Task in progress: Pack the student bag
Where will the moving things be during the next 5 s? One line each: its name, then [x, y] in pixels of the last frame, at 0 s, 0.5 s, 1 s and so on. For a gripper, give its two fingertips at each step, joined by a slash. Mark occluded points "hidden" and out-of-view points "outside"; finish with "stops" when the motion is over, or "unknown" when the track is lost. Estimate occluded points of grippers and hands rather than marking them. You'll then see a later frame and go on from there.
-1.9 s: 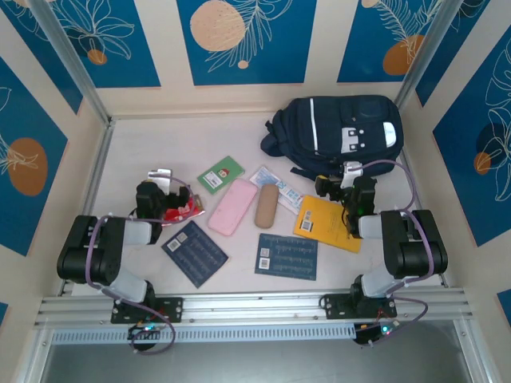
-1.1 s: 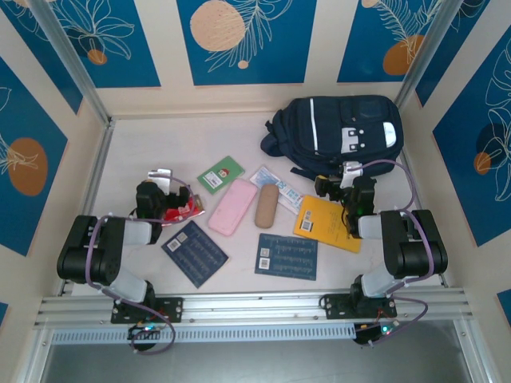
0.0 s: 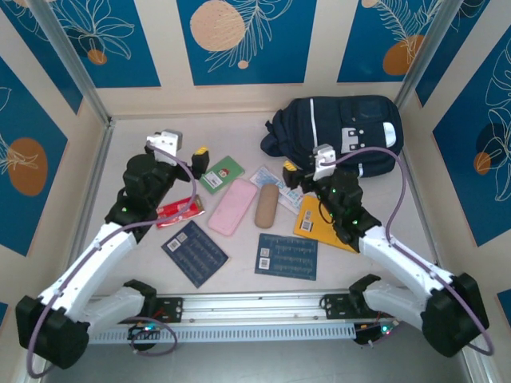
navy backpack: [334, 136] [334, 136] [334, 136] [334, 136] [334, 136] [333, 136] [335, 136] [334, 135] [322, 146] [303, 164] [301, 163]
robot's left gripper: [171, 139]/[203, 147] [169, 161]/[202, 165] [176, 181]/[208, 178] [171, 184]/[202, 178] [179, 186]/[208, 179] [184, 187]/[212, 180] [185, 187]/[213, 180] [185, 187]/[213, 180] [193, 187]/[219, 183] [223, 194]/[245, 199] [267, 207]/[288, 218]
robot's right gripper: [290, 161]/[319, 151] [299, 166]/[327, 160] [283, 165]/[311, 164] [300, 138]/[322, 139] [301, 141]/[323, 140] [291, 143]/[314, 142] [301, 144]/[314, 142] [307, 135]/[308, 135] [307, 126]/[308, 126] [278, 149]/[278, 150] [282, 142]/[282, 142]

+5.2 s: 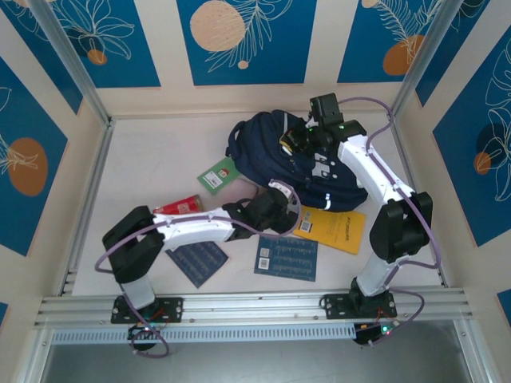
robot's left gripper: [273, 205]/[293, 216] [283, 200]/[292, 204] [282, 203]/[282, 203] [275, 202]/[275, 202] [268, 203]/[268, 203] [274, 207]/[274, 207] [275, 208]/[275, 208] [269, 208]/[269, 208] [257, 203]/[271, 207] [273, 203]/[283, 206] [266, 201]/[278, 206]
robot's right gripper: [282, 142]/[282, 142] [280, 147]/[280, 147] [283, 148]/[283, 148] [287, 152]/[287, 152] [279, 149]/[293, 154] [310, 156]/[332, 170] [308, 192]/[318, 214] [315, 203]/[317, 214] [320, 201]/[320, 202] [320, 193]/[320, 193] [321, 190]/[321, 191]

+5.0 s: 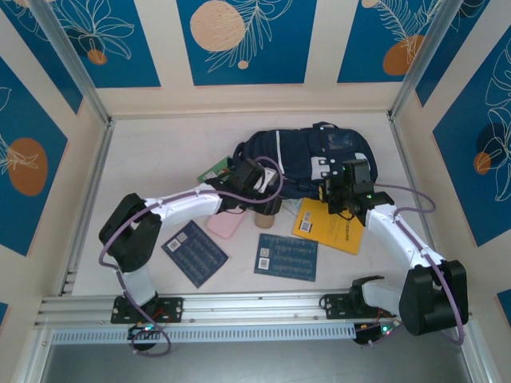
navy backpack: [306, 163] [306, 163] [307, 163] [308, 164] [311, 167] [314, 170] [315, 173] [311, 173] stops
robot's left gripper: [266, 201]/[278, 206] [277, 203]/[284, 205] [277, 201]/[277, 201] [266, 198]/[266, 198] [263, 198]/[263, 198] [278, 194]/[279, 194] [284, 212]/[284, 212] [282, 215]/[282, 215] [283, 217]/[283, 217] [272, 215]/[272, 215] [259, 210]/[259, 210]
robot's right gripper: [321, 190]/[321, 191] [320, 189]/[320, 189] [322, 188]/[322, 189] [329, 190]/[329, 190] [335, 185]/[340, 200] [335, 173]/[343, 190] [317, 199]/[324, 222] [312, 194]/[316, 209] [317, 198]/[317, 198] [321, 197]/[322, 198] [323, 198]/[324, 199]

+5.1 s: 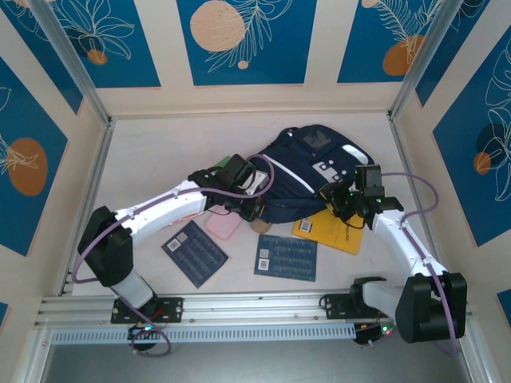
navy backpack: [308, 173] [307, 177] [307, 181] [308, 185] [309, 187] [306, 186] [301, 182] [302, 181] [302, 180] [304, 184] [307, 187]
robot's left gripper: [259, 210]/[259, 210] [267, 211]/[267, 211] [274, 218]/[274, 218] [276, 225]/[277, 225] [279, 226]/[279, 226] [280, 230]/[280, 230] [276, 226]/[276, 226] [262, 220]/[262, 220] [273, 221]/[273, 221] [292, 231]/[292, 231] [301, 236]/[301, 236]
robot's right gripper: [323, 192]/[327, 202] [324, 185]/[332, 200] [302, 192]/[309, 209] [301, 201]/[308, 217] [300, 213]/[307, 231] [301, 218]/[301, 219] [304, 212]/[305, 213] [312, 209]/[313, 210] [321, 191]/[332, 205] [318, 198]/[327, 215] [312, 216]/[319, 232]

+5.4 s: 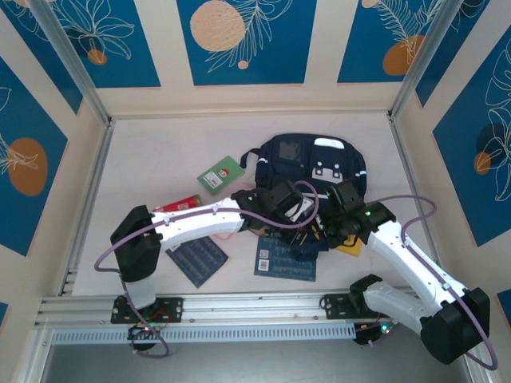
navy backpack: [309, 190] [310, 190] [311, 189] [314, 189] [316, 190] [318, 191] [319, 192] [319, 190] [318, 185] [318, 178] [318, 172]
robot's left gripper: [302, 239]/[302, 239] [295, 232]/[295, 232] [281, 225]/[281, 225] [279, 221]/[279, 221] [299, 230]/[299, 230] [309, 237]/[309, 237] [308, 238]/[308, 238] [301, 230]/[301, 230] [285, 214]/[285, 214] [273, 198]/[273, 198] [251, 174]/[272, 177]
robot's right gripper: [316, 229]/[316, 231] [319, 225]/[319, 226] [324, 218]/[325, 219] [334, 212]/[337, 216] [335, 197]/[345, 212] [323, 220]/[331, 237] [326, 227]/[327, 231] [332, 225]/[332, 226] [336, 220]/[336, 220] [336, 218]/[336, 218] [330, 199]/[330, 200]

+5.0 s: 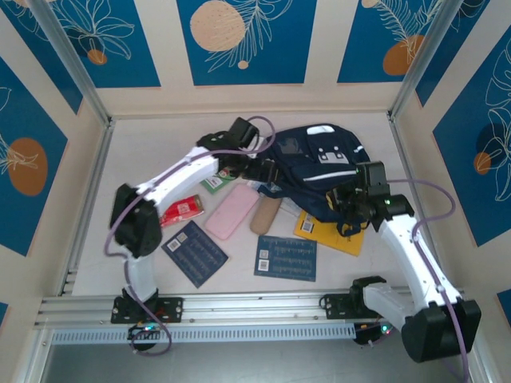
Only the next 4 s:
navy backpack: [318, 172] [288, 145] [239, 145] [211, 174] [218, 194] stops
robot's left gripper: [250, 174]/[271, 177] [209, 163]/[233, 165] [192, 160]/[217, 161] [182, 161]/[208, 162] [219, 174]/[243, 180] [235, 181]/[258, 194] [243, 195]/[256, 201] [245, 189]/[246, 189] [241, 177]/[242, 177]
robot's right gripper: [329, 198]/[330, 199] [299, 139]/[299, 140] [247, 143]/[247, 143] [241, 187]/[243, 188] [285, 195]/[300, 201] [303, 201]/[317, 208] [301, 200]/[314, 207] [291, 192]/[301, 197] [276, 179]/[277, 179]

